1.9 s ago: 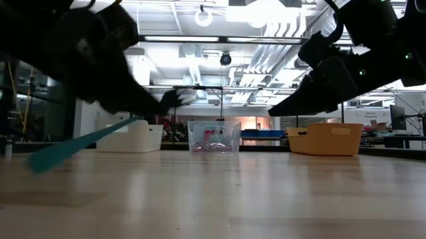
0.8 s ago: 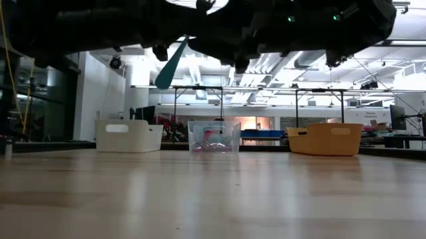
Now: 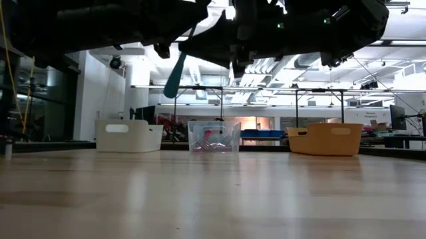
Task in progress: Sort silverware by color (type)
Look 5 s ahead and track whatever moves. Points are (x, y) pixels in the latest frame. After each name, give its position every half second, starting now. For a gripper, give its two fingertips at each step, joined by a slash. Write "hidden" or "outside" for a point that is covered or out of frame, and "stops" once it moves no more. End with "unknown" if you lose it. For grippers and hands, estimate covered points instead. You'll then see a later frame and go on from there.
teal-handled fork: (184, 54) (200, 53) (246, 66) (290, 86) (306, 103) (314, 119) (318, 120) (321, 119) (322, 126) (324, 129) hidden
robot's left gripper: (208, 12)/(207, 10) (202, 28)/(203, 23) (191, 48)/(192, 45) (193, 59)/(194, 55) (194, 61)/(195, 57) (194, 62)/(195, 58) (194, 63)/(195, 59) (194, 66)/(195, 62) stops
robot's right gripper: (181, 48)/(181, 48) (194, 58)/(194, 58) (242, 74)/(242, 74) (296, 96)/(296, 96) (312, 117)/(312, 117) (320, 129)/(320, 129) (324, 125)/(324, 125) (325, 124)/(325, 124) (330, 132)/(330, 132) (329, 134)/(329, 134) (329, 134)/(333, 132)

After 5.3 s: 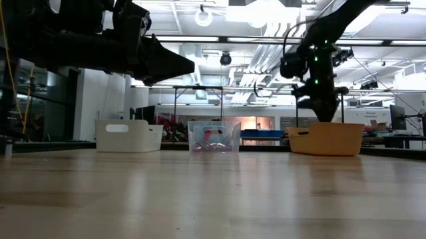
robot's left gripper: (194, 69)/(195, 66) (196, 77)/(196, 76) (194, 84)/(194, 84) (173, 72)/(173, 72) (148, 64)/(148, 64) (135, 60)/(135, 60) (123, 58)/(123, 58) (111, 50)/(111, 50) (115, 60)/(115, 60) (117, 65)/(117, 65) (118, 71)/(118, 71)
robot's right gripper: (325, 128)/(328, 127) (289, 98)/(289, 98) (284, 88)/(284, 88) (290, 81)/(290, 81) (305, 88)/(305, 88) (317, 82)/(317, 82) (326, 65)/(326, 65) (324, 68)/(324, 68) (323, 65)/(323, 65) (324, 71)/(324, 71) (324, 71)/(324, 71)

